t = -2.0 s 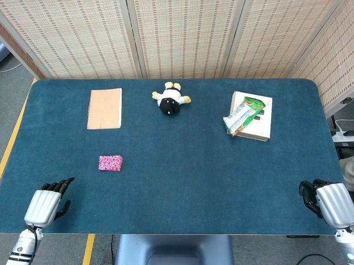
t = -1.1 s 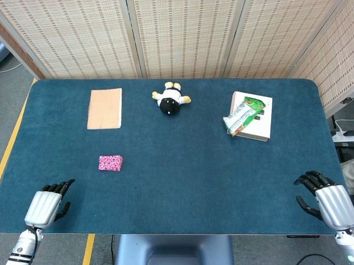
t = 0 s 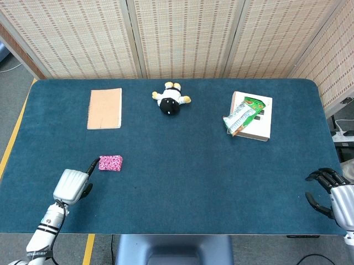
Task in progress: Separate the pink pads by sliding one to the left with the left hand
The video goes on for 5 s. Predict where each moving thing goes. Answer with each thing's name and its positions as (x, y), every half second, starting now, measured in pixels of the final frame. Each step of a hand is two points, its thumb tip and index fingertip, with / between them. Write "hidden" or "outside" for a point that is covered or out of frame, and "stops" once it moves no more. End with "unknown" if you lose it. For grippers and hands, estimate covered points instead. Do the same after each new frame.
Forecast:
pink patterned pad: (111, 163) (111, 163) (111, 163) (111, 163) (111, 163) (111, 163) (111, 163) (111, 163) (102, 166) (81, 172) (74, 175)
left robot hand: (91, 184)/(100, 158) (103, 178)/(107, 155) (112, 174)/(113, 152) (112, 173)/(113, 153) (113, 172)/(112, 153) (112, 172)/(111, 152) (110, 171)/(108, 152) (109, 172)/(108, 153) (100, 175)/(99, 155) (79, 181)/(77, 162) (76, 183)/(74, 163)
right robot hand: (307, 193)/(305, 180) (306, 194)/(305, 181) (305, 195)/(303, 182) (304, 195)/(302, 182) (303, 195)/(301, 183) (303, 196)/(301, 183) (302, 197)/(300, 184) stops

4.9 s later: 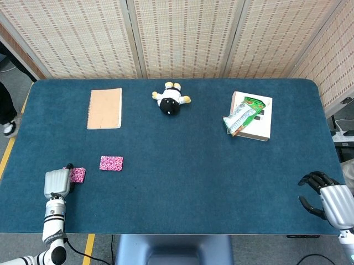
left robot hand: (73, 183)/(71, 165) (90, 180)/(89, 159) (105, 176)/(107, 154) (110, 174)/(113, 153) (111, 173)/(113, 154) (113, 173)/(116, 155) (115, 173)/(119, 154) (117, 172)/(121, 153) (116, 172)/(119, 153) (114, 172)/(117, 154) (113, 173)/(116, 155)

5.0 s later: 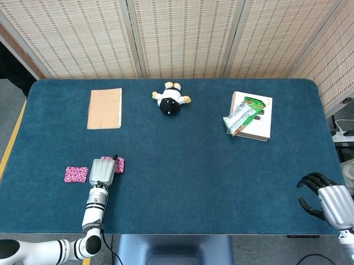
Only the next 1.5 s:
pink patterned pad: (112, 165) (88, 173) (64, 188) (63, 192)
left robot hand: (113, 173)/(116, 155) (89, 182)/(91, 163) (66, 197)/(65, 178) (65, 201)/(64, 181)

